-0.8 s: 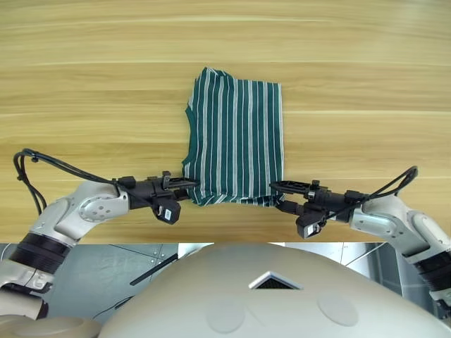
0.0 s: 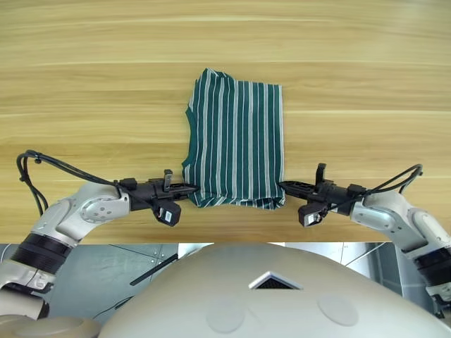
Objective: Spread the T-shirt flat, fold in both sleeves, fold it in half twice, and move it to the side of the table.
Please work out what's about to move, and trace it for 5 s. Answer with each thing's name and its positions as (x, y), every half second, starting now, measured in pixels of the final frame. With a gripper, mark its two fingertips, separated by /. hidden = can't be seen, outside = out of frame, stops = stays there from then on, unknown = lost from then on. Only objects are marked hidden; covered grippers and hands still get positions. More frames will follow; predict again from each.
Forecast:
green striped T-shirt: (235, 142) (237, 152) (235, 153) (235, 150) (235, 147) (235, 145) (238, 151) (237, 138) (237, 116) (238, 108) (236, 106)
left gripper: (200, 187)/(199, 190) (202, 203)/(200, 205) (201, 199)/(199, 202) (200, 193)/(199, 195) (200, 189)/(199, 192) (201, 187)/(199, 189) (203, 199)/(202, 202) (200, 160)/(200, 163) (194, 104)/(196, 107) (187, 84)/(196, 96) (154, 62)/(179, 77)
right gripper: (278, 184)/(280, 186) (290, 184)/(292, 186) (288, 180)/(288, 191) (285, 195)/(283, 206) (279, 192)/(278, 204) (277, 194)/(278, 197) (282, 200)/(283, 203) (283, 162)/(282, 165) (283, 94)/(281, 96) (284, 63)/(276, 76) (292, 42)/(271, 69)

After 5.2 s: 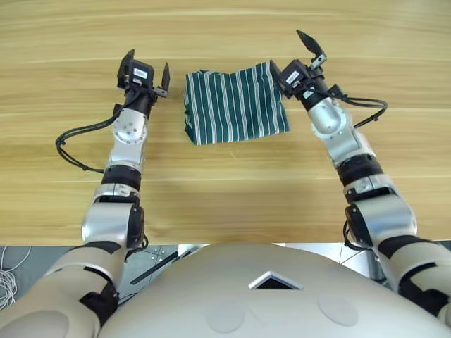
green striped T-shirt: (235, 106) (297, 103) (359, 101) (421, 99) stops
left gripper: (134, 49)/(167, 62) (92, 70)/(124, 72) (51, 91)/(80, 81) (9, 112)/(37, 91) (51, 100)/(82, 84) (93, 87)/(127, 78) (135, 75)/(172, 72) (143, 72)/(179, 72) (152, 71)/(187, 73) (134, 63)/(167, 61) (134, 68)/(166, 66)
right gripper: (297, 30)/(271, 60) (348, 23)/(325, 50) (399, 16)/(379, 40) (450, 10)/(433, 30) (405, 27)/(384, 44) (360, 45)/(334, 58) (314, 63)/(285, 72) (318, 61)/(281, 75) (324, 58)/(288, 70) (341, 57)/(305, 65) (341, 59)/(307, 66)

